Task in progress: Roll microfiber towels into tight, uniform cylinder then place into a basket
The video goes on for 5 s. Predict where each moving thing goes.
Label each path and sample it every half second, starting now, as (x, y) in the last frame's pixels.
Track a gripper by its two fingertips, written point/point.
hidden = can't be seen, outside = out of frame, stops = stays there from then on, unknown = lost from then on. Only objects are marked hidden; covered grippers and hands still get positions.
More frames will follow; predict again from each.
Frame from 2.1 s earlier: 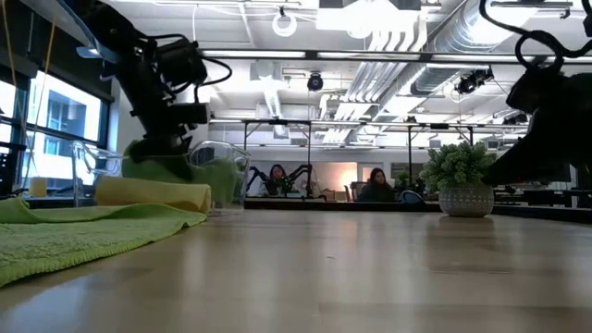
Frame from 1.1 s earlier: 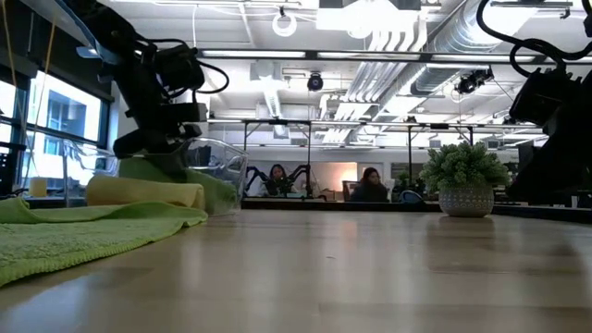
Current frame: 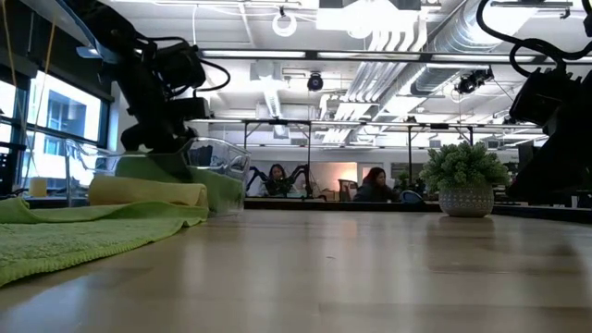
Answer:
rolled green towel: (179, 184) (181, 184) (189, 195) stops
green towel with white tag: (74, 233) (74, 233) (74, 233) (74, 233) (74, 233) (91, 239) (112, 246) (152, 252) (264, 254) (310, 244) (310, 244)
left gripper: (187, 182)/(196, 179) (189, 182)/(197, 179) (183, 190)/(195, 183) (211, 140)/(216, 136) (221, 95)/(225, 92) (190, 136)/(211, 130) (150, 197)/(191, 188) (158, 246)/(207, 232) (353, 245)/(363, 225) (431, 158)/(435, 154) (357, 164)/(375, 165)
right gripper: (511, 197)/(506, 192) (511, 197)/(506, 192) (511, 197)/(506, 192) (511, 197)/(506, 192) (511, 197)/(506, 192) (511, 197)/(506, 192) (511, 197)/(506, 192) (511, 197)/(506, 192) (511, 197)/(506, 192) (503, 187)/(500, 165) (455, 134)/(458, 110)

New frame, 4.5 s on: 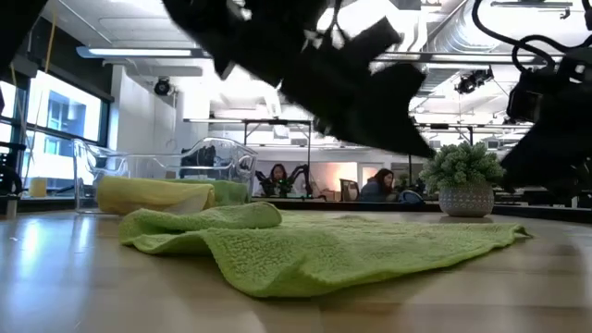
green towel with white tag: (310, 244) (310, 244) (367, 242) (423, 240) (448, 239) (448, 239) (446, 239) (424, 237) (372, 239) (347, 251) (352, 255)
left gripper: (431, 158)/(435, 154) (357, 164)/(375, 165) (378, 173)/(405, 160) (399, 181)/(435, 156) (392, 185)/(408, 172) (358, 204)/(365, 200) (329, 227)/(338, 222) (268, 216)/(276, 213) (192, 237)/(202, 234) (158, 244)/(167, 241) (154, 242)/(161, 238)
right gripper: (503, 187)/(500, 165) (455, 134)/(458, 110) (477, 170)/(475, 154) (499, 205)/(492, 197) (480, 174)/(473, 170) (475, 198)/(467, 193) (484, 239)/(472, 232) (484, 239)/(472, 232) (485, 240)/(472, 232) (545, 234)/(510, 228) (568, 184)/(538, 178)

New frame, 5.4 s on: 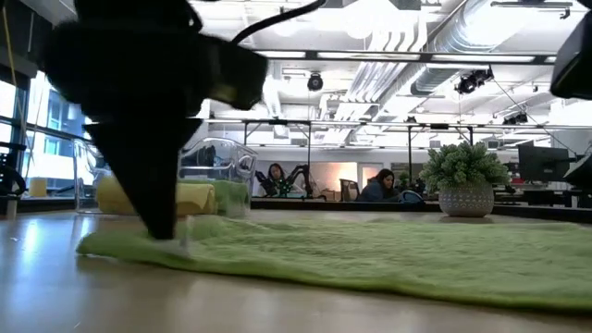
green towel with white tag: (361, 256) (393, 246) (393, 246) (393, 246) (393, 246) (393, 246) (393, 246) (393, 246) (397, 247) (408, 249) (404, 215)
left gripper: (161, 240)/(170, 237) (137, 232)/(146, 222) (182, 234)/(205, 223) (204, 78)/(216, 79) (240, 155)/(253, 154) (228, 236)/(268, 220) (167, 235)/(227, 225) (169, 257)/(230, 237) (178, 270)/(230, 248) (198, 269)/(223, 254) (218, 180)/(231, 171)
right gripper: (590, 192)/(566, 180) (590, 232)/(560, 227) (540, 148)/(528, 143) (483, 142)/(475, 136) (546, 167)/(511, 147) outside outside outside outside outside outside

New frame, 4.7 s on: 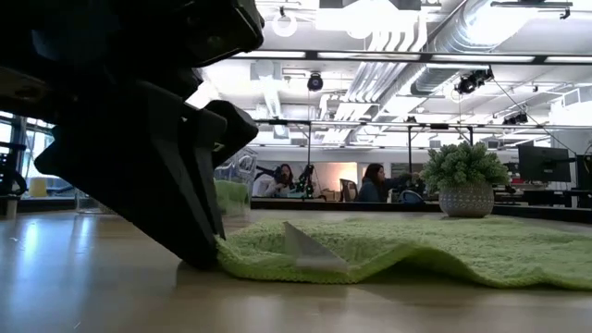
green towel with white tag: (412, 250) (400, 192) (398, 183) (407, 207) (410, 210) (408, 206) (409, 211) (407, 217) (405, 225) (402, 235) (400, 243)
left gripper: (205, 268)/(220, 257) (226, 122)/(238, 113) (250, 97)/(259, 91) (270, 157)/(277, 153) (279, 164)/(285, 160) (281, 157)/(287, 153) (284, 168)/(290, 164) (284, 170)/(290, 166) (292, 188)/(299, 182) (307, 208)/(315, 200) (318, 220)/(328, 211)
right gripper: outside outside (572, 172)/(565, 163) (547, 179)/(541, 172) (512, 176)/(507, 172) (496, 168)/(492, 164) (495, 183)/(491, 179) (503, 191)/(499, 187) (490, 201)/(485, 198) (476, 203)/(471, 199) (468, 202)/(462, 197)

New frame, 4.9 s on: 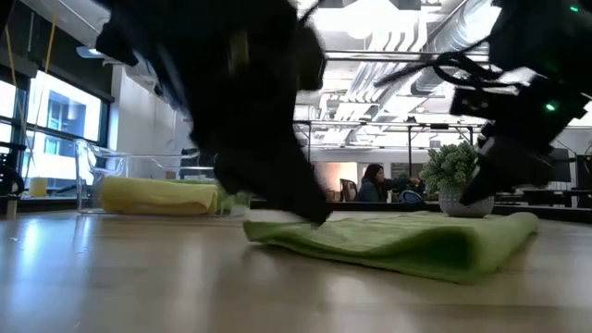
green towel with white tag: (400, 243) (400, 243) (401, 240) (422, 236) (427, 236) (455, 238) (472, 240) (472, 240) (472, 240) (475, 238) (475, 225)
left gripper: (318, 224)/(328, 214) (317, 205)/(325, 200) (283, 234)/(295, 226) (300, 226)/(317, 213) (311, 224)/(331, 206) (320, 254)/(332, 244) (377, 228)/(388, 217) (321, 251)/(348, 226) (344, 260)/(377, 228) (398, 256)/(412, 228) (396, 189)/(405, 161)
right gripper: (465, 204)/(460, 201) (478, 191)/(470, 181) (493, 223)/(483, 215) (484, 195)/(465, 186) (569, 167)/(514, 166) (575, 223)/(514, 216) (590, 213)/(555, 203) outside (590, 245)/(590, 222) outside (573, 189)/(561, 182)

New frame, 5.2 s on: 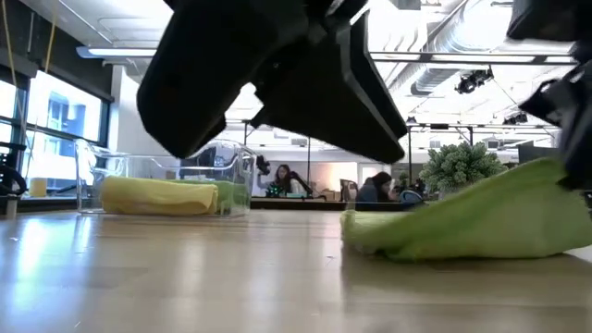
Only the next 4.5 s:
green towel with white tag: (475, 220) (458, 215) (438, 213) (427, 212) (451, 217) (475, 222) (498, 234) (502, 242) stops
left gripper: (396, 162)/(402, 134) (400, 150)/(408, 126) (426, 144)/(435, 137) (438, 132)/(446, 127) (423, 129)/(432, 123) (409, 127)/(417, 120) (394, 127)/(403, 119) (387, 136)/(396, 128) (382, 144)/(391, 136) (377, 150)/(387, 142)
right gripper: (573, 189)/(561, 182) (528, 200)/(520, 194) (500, 192)/(494, 188) (494, 175)/(488, 170) (529, 163)/(525, 158) (564, 151)/(562, 146) (590, 142)/(590, 136) outside outside outside

